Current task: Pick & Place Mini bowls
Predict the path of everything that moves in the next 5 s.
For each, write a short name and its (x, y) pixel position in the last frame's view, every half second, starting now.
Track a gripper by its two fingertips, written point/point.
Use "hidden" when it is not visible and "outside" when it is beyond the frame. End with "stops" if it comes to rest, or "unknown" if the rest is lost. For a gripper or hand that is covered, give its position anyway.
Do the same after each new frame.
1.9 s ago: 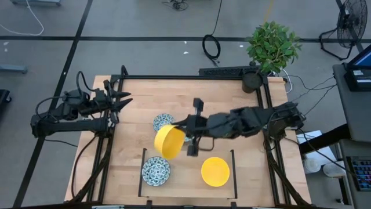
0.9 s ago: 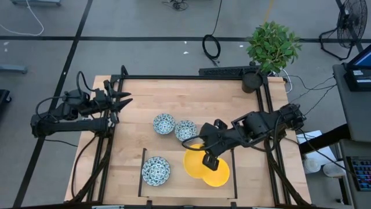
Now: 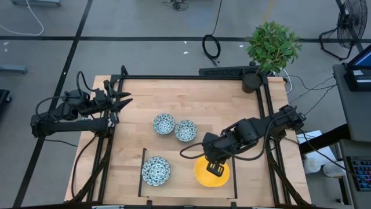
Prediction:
yellow bowl: (210, 170) (214, 170) (217, 167) (219, 163) (218, 167) (217, 172) stops
robot's right gripper: (213, 159)/(213, 159) (218, 158)/(218, 158) (219, 157)/(219, 157) (222, 151)/(222, 151) (221, 157)/(221, 157) (219, 161)/(219, 161) (219, 160)/(219, 160) (217, 160)/(217, 160) (217, 163)/(217, 163) (217, 165)/(218, 162) (218, 162)/(220, 157)

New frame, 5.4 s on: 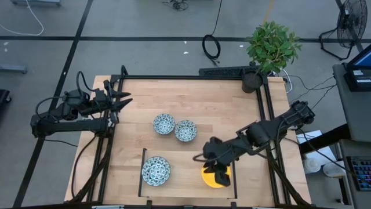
robot's left gripper: (132, 94)/(133, 99) (132, 94)/(133, 99) (132, 94)/(133, 99) (132, 94)/(133, 99) (132, 94)/(133, 99) (132, 94)/(133, 99) (132, 94)/(133, 99) (132, 94)/(133, 99) (133, 94)/(134, 99) (150, 103)/(152, 107) (167, 102)/(167, 111)
robot's right gripper: (204, 171)/(204, 167) (212, 170)/(212, 170) (214, 169)/(214, 169) (215, 168)/(215, 168) (218, 166)/(218, 166) (230, 154)/(230, 154) (234, 129)/(234, 129) (223, 120)/(223, 120) (220, 110)/(220, 110) (221, 99)/(221, 99) (219, 96)/(219, 96)

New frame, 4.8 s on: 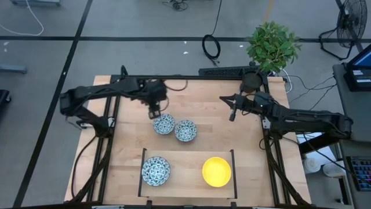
robot's left gripper: (156, 100)/(157, 107) (161, 108)/(161, 117) (154, 111)/(157, 118) (156, 115)/(159, 122) (157, 111)/(159, 119) (158, 111)/(160, 119) (160, 114)/(162, 120) (161, 114)/(162, 117) stops

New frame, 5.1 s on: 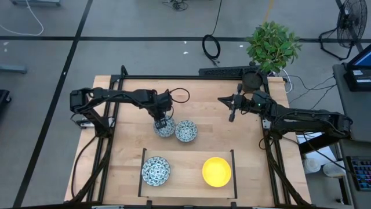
blue patterned bowl: (165, 126) (160, 120) (152, 116) (147, 118) (146, 128) (147, 145) (151, 162) (153, 165) (153, 167) (154, 169) (154, 171)
robot's left gripper: (161, 117)/(162, 117) (157, 111)/(157, 111) (148, 108)/(148, 108) (140, 103)/(140, 103) (137, 115)/(138, 115) (140, 139)/(140, 139) (143, 156)/(143, 156) (145, 155)/(145, 155) (145, 157)/(146, 157) (146, 159)/(146, 159) (147, 160)/(148, 161)
robot's right gripper: (218, 98)/(218, 98) (218, 98)/(218, 98) (218, 98)/(218, 98) (218, 97)/(218, 97) (218, 97)/(218, 97) (217, 105)/(217, 105) stops

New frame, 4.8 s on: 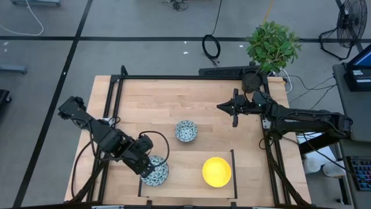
robot's left gripper: (147, 161)/(147, 161) (147, 159)/(149, 162) (147, 156)/(151, 161) (151, 139)/(155, 145) (154, 112)/(158, 118) (158, 112)/(160, 118) (158, 97)/(160, 103) (159, 93)/(161, 99) stops
robot's right gripper: (217, 105)/(217, 105) (217, 105)/(217, 105) (217, 105)/(217, 105) (217, 105)/(217, 105) (217, 106)/(217, 106) (217, 103)/(217, 102) (194, 107)/(198, 97) (188, 122)/(191, 113) (190, 125)/(193, 117) (192, 128)/(194, 120) (192, 123)/(193, 122)

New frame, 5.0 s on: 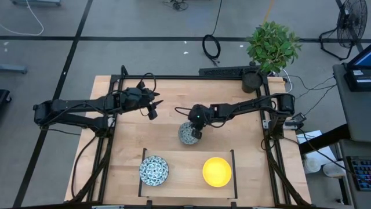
blue patterned bowl: (189, 134) (186, 126) (184, 104) (178, 92) (176, 91) (174, 90) (170, 92) (166, 89) (164, 91) (162, 98) (159, 105)
robot's left gripper: (161, 94)/(163, 100) (161, 94)/(163, 100) (163, 95)/(165, 101) (170, 94)/(173, 100) (167, 87)/(170, 93) (167, 89)/(170, 93) (164, 84)/(165, 85) (160, 81)/(160, 81) (158, 82)/(158, 83) (158, 83)/(158, 84) (157, 93)/(157, 93)
robot's right gripper: (192, 123)/(193, 122) (186, 118)/(186, 118) (188, 94)/(188, 94) (185, 84)/(185, 84) (185, 82)/(185, 82) (181, 85)/(181, 85) (178, 92)/(182, 88) (182, 103)/(185, 95) (201, 101)/(204, 94) (224, 108)/(225, 104) (229, 107)/(229, 107)

